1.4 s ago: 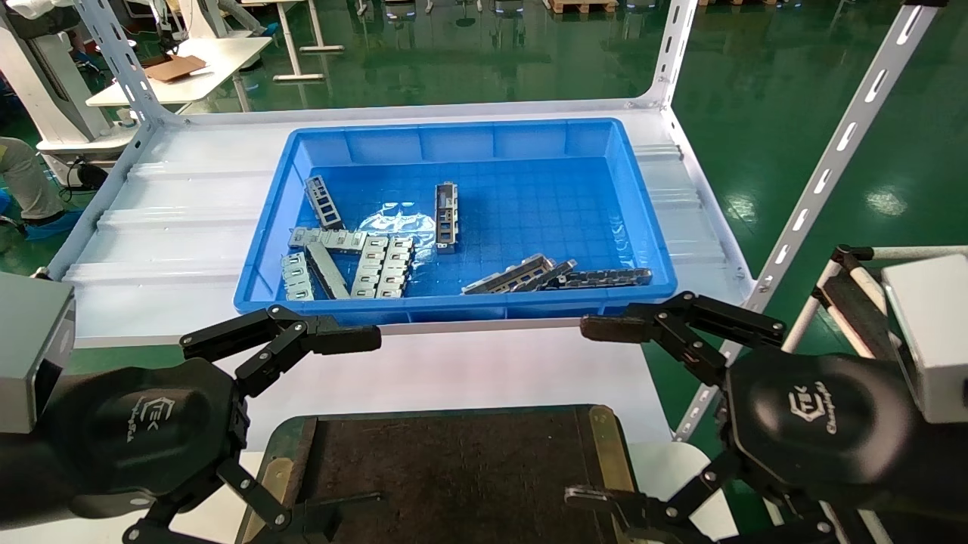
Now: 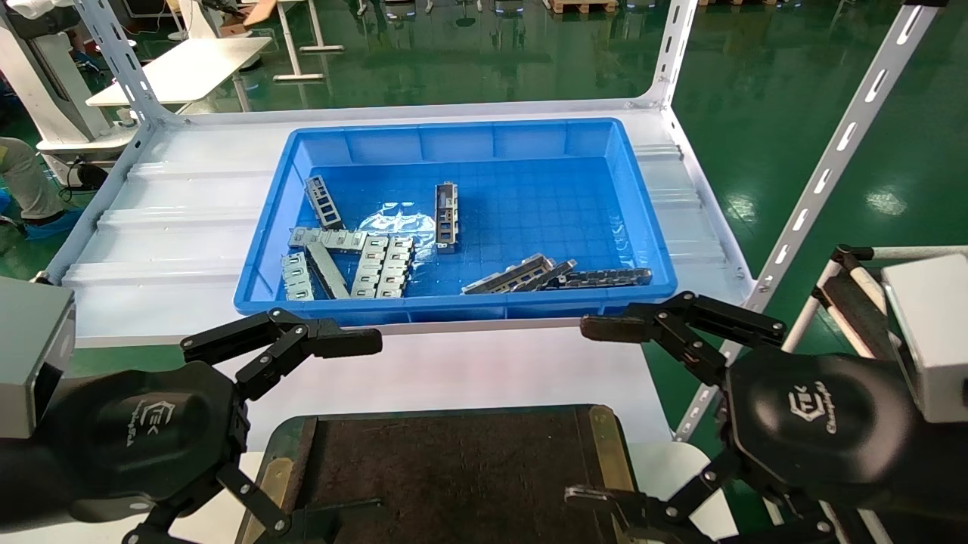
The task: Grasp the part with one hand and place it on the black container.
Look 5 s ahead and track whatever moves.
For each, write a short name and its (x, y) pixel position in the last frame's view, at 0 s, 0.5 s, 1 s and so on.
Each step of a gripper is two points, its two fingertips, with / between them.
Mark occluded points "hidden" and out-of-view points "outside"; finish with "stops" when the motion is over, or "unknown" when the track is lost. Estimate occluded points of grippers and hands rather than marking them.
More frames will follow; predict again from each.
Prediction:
slotted metal bracket: (446, 216) (446, 216) (446, 216) (446, 216) (446, 216) (446, 215) (445, 212) (470, 187) (514, 181) (537, 316) (531, 461)
robot's left gripper: (367, 484)/(365, 351) (425, 389)/(404, 292) (468, 258)/(426, 211) (469, 222)/(423, 196) (465, 220)/(418, 200) (458, 226)/(418, 211) (451, 224)/(429, 216) (468, 205)/(455, 199) (506, 181)/(494, 171) (520, 330)/(510, 312) (518, 490)/(508, 474)
robot's right gripper: (581, 498)/(581, 325) (581, 498)/(581, 325) (581, 497)/(581, 325) (581, 498)/(581, 325) (581, 497)/(580, 325) (575, 488)/(575, 330) (557, 454)/(560, 352) (548, 418)/(549, 381) (547, 403)/(547, 395) stops

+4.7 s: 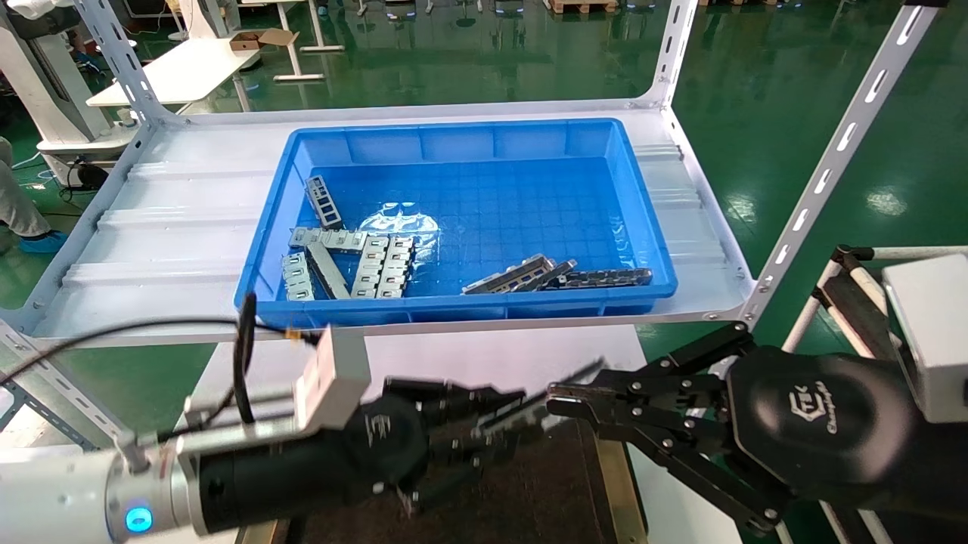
slotted metal bracket: (540, 402) (525, 500) (527, 456) (517, 445) (503, 449) (497, 454) stops
robot's left gripper: (520, 413)/(511, 394) (522, 508)/(510, 495) (530, 471)/(517, 466) (521, 455)/(508, 454) (508, 461)/(495, 460) (499, 469)/(487, 468) (502, 473)/(488, 473) (522, 460)/(496, 457) (537, 476)/(494, 460) (508, 524)/(464, 485) outside/(453, 532)
robot's right gripper: (547, 403)/(547, 395) (547, 403)/(547, 395) (547, 403)/(547, 395) (547, 403)/(547, 395) (547, 403)/(547, 395) (547, 403)/(547, 395) (547, 407)/(548, 391) (551, 433)/(553, 368) (566, 474)/(568, 339) (578, 494)/(579, 327) (581, 498)/(580, 325)

